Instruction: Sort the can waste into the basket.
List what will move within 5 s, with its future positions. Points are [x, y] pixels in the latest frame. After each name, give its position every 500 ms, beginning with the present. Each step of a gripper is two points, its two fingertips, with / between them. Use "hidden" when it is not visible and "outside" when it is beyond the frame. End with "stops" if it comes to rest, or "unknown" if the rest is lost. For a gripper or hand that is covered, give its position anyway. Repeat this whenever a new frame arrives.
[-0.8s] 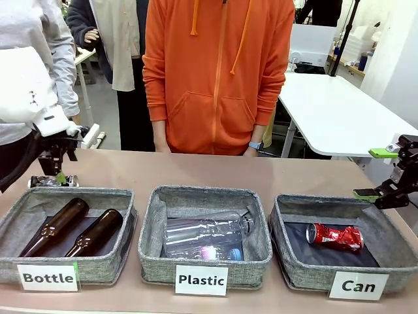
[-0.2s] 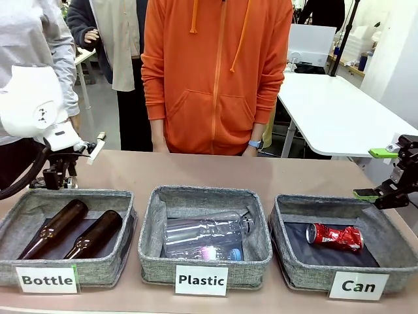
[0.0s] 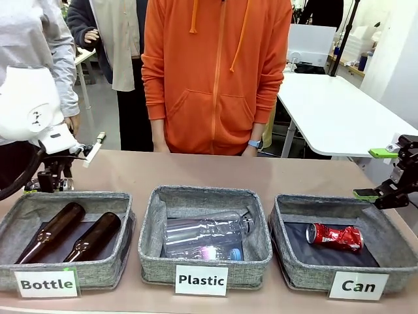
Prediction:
black and silver can: [50, 186] [49, 186] [49, 186] [49, 186] [50, 186] [50, 186] [50, 186] [50, 185] [50, 184] [35, 159] [21, 134]
robot's left gripper: [57, 200]/[70, 180] [53, 191]/[63, 169] [55, 197]/[64, 176] [57, 199]/[67, 180] [56, 206]/[66, 188] [48, 208]/[58, 191] [48, 207]/[55, 196] [49, 206]/[54, 197] [50, 206]/[51, 204] [49, 202]/[49, 202] [24, 163]/[24, 163]

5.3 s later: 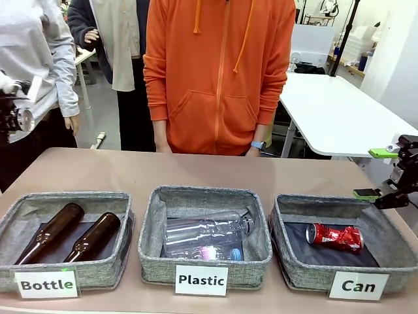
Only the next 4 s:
black and silver can: [12, 119] [1, 126] hidden [85, 140] [253, 156] [339, 216] [352, 223] [349, 211] [346, 203]
robot's left gripper: [15, 141]/[15, 141] outside outside [102, 154]/[102, 154] [263, 178]/[263, 178] [367, 236]/[367, 236] [373, 246]/[373, 246] [367, 223]/[367, 223] [366, 228]/[358, 199]
robot's right gripper: [357, 193]/[370, 154] [357, 193]/[370, 154] [357, 193]/[370, 154] [374, 185]/[389, 145] outside outside outside stops

